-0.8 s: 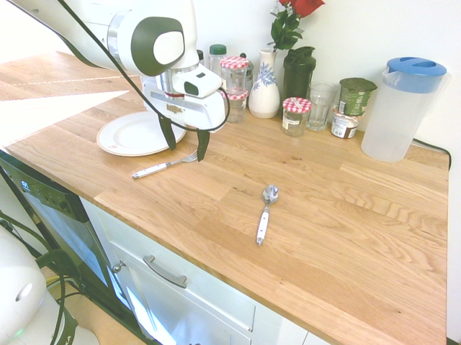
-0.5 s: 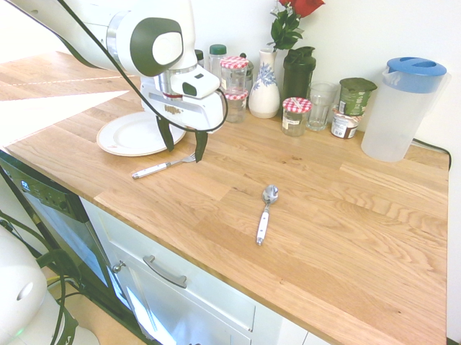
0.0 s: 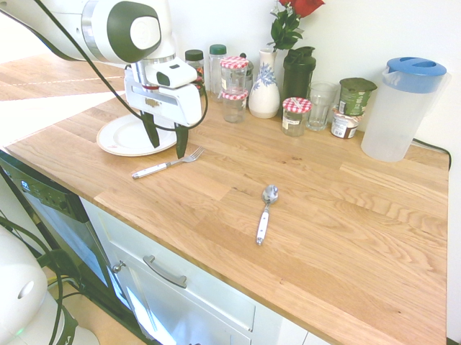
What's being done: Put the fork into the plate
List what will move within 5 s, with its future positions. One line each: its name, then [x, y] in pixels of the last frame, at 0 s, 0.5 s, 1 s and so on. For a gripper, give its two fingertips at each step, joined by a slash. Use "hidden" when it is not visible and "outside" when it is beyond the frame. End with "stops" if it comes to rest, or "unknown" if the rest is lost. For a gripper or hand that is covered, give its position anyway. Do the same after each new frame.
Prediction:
white-handled fork: [168, 165] [168, 165] [168, 165] [168, 165] [169, 165] [172, 167] [179, 172] [182, 168] [180, 140] [165, 126] [151, 124]
robot gripper: [156, 147]/[180, 158] [141, 158]/[158, 173] [140, 164]/[153, 180] [144, 166]/[155, 183] [148, 168]/[157, 183] [154, 171]/[160, 182] [161, 176]/[164, 181] [164, 172]/[167, 177] [162, 145]/[165, 150] [150, 130]/[152, 134] [137, 128]/[139, 132]

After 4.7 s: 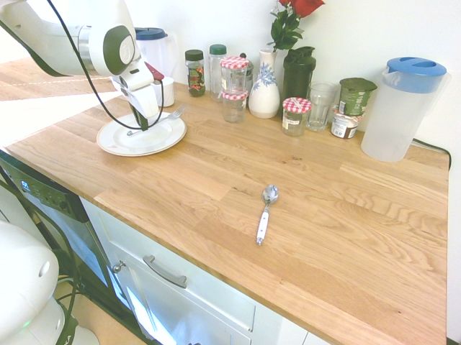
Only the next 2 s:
white-handled fork: [156, 122] [147, 126] [138, 129] [136, 131] [135, 132]
robot gripper: [143, 127]/[145, 130] [133, 130]/[135, 134] [123, 132]/[126, 137] [120, 133]/[125, 140] [118, 134]/[125, 142]

